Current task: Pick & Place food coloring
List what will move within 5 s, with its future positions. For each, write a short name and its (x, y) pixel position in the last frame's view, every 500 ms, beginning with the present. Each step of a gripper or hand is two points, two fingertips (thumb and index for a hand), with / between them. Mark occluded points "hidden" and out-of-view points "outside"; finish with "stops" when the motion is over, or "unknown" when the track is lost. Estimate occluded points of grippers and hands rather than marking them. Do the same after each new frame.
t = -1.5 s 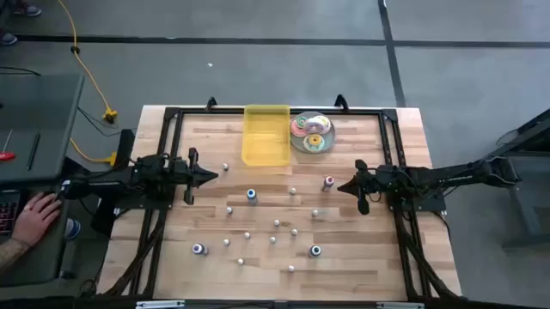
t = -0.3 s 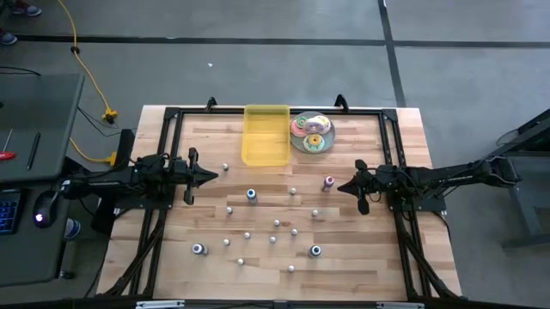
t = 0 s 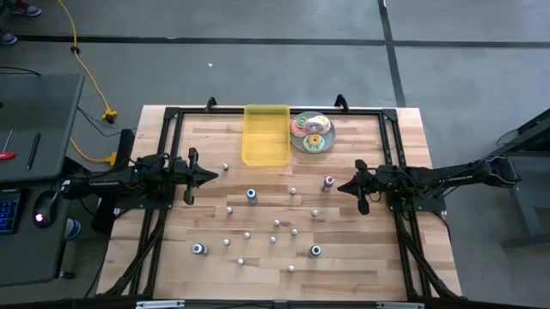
left gripper: (218, 176)/(218, 174) (218, 176)/(218, 174) (218, 176)/(218, 174) (218, 176)/(218, 174) (218, 176)/(218, 174) (218, 174)/(218, 173) (216, 169)/(216, 168) (216, 162)/(216, 159) (222, 168)/(222, 160) (232, 184)/(233, 169) (240, 195)/(242, 177)

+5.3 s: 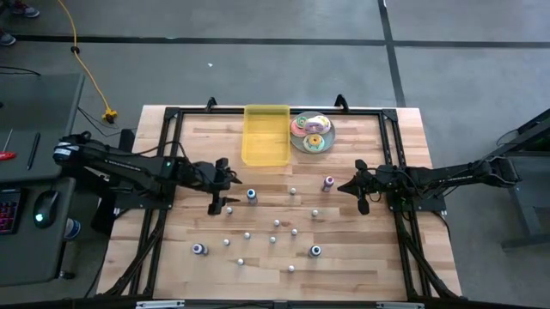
blue food coloring bottle: (252, 197) (252, 197) (252, 197) (252, 197) (252, 197) (252, 197) (252, 197) (252, 197) (247, 192) (252, 164) (256, 138)
left gripper: (240, 200)/(242, 183) (247, 202)/(248, 184) (248, 202)/(250, 185) (249, 203)/(252, 186) (250, 202)/(254, 185) (250, 200)/(254, 184) (250, 200)/(254, 187) (251, 198)/(253, 191) (246, 195)/(248, 187) (251, 167)/(252, 159) (257, 136)/(256, 129)

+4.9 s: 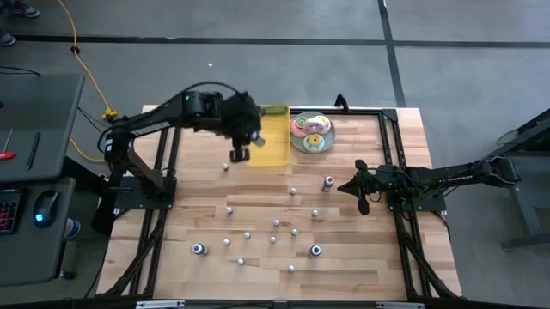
blue food coloring bottle: (256, 138) hidden hidden (254, 111) stops
left gripper: (256, 141)/(256, 133) (259, 117)/(255, 111) (260, 109)/(254, 104) (258, 111)/(251, 106) (256, 113)/(249, 109) (258, 115)/(248, 109) (258, 112)/(245, 103) (254, 104)/(241, 94) (241, 105)/(231, 92) (218, 149)/(213, 135) (217, 169)/(210, 155)
operator's hand: outside outside outside (249, 287)/(241, 285) (252, 273)/(244, 273) (254, 270)/(245, 269) (247, 276)/(239, 274) (235, 290)/(229, 285) outside outside outside

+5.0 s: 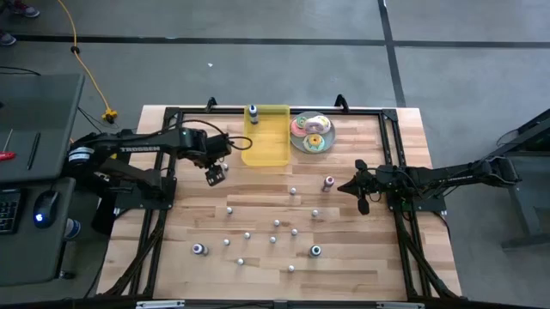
small white-capped bottle: (225, 167) hidden hidden hidden hidden hidden hidden hidden hidden (246, 154) hidden
left gripper: (217, 169)/(210, 155) (220, 169)/(214, 156) (223, 168)/(218, 156) (225, 169)/(222, 157) (226, 171)/(223, 159) (226, 168)/(224, 162) (226, 168)/(224, 163) (223, 166)/(221, 161) (232, 161)/(232, 156) (246, 154)/(247, 150) (259, 139)/(257, 134)

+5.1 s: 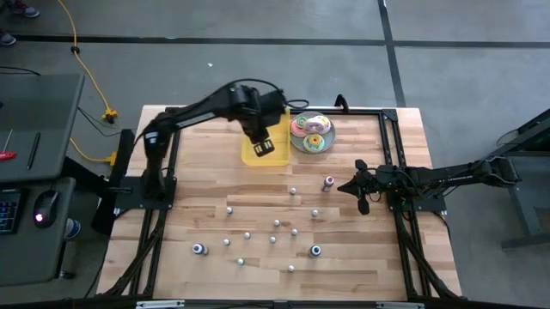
left gripper: (261, 136)/(259, 132) (270, 136)/(266, 132) (272, 127)/(269, 124) (273, 121)/(269, 118) (260, 124)/(257, 121) (256, 125)/(252, 121) (254, 128)/(250, 124) (254, 129)/(250, 125) (254, 129)/(250, 125) (256, 129)/(249, 123) (255, 123)/(247, 116)
operator's hand: outside outside outside (288, 282)/(283, 277) (285, 285)/(281, 281) (277, 289)/(273, 285) (263, 288)/(260, 283) (259, 285)/(256, 280) (257, 282)/(255, 277) (256, 282)/(254, 277) (249, 292)/(246, 288)

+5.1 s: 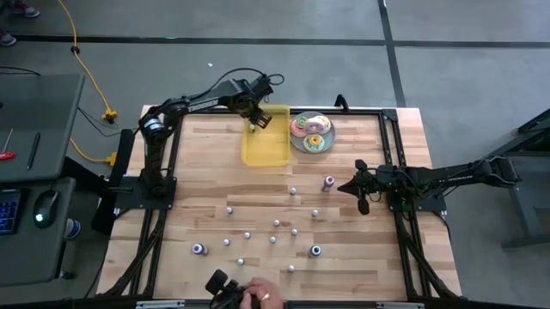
left gripper: (254, 121)/(247, 114) (235, 140)/(230, 131) (215, 158)/(213, 148) (208, 176)/(208, 166) (213, 192)/(210, 182) (219, 204)/(215, 195) (223, 211)/(219, 201) (226, 214)/(225, 203) (229, 215)/(229, 205) stops

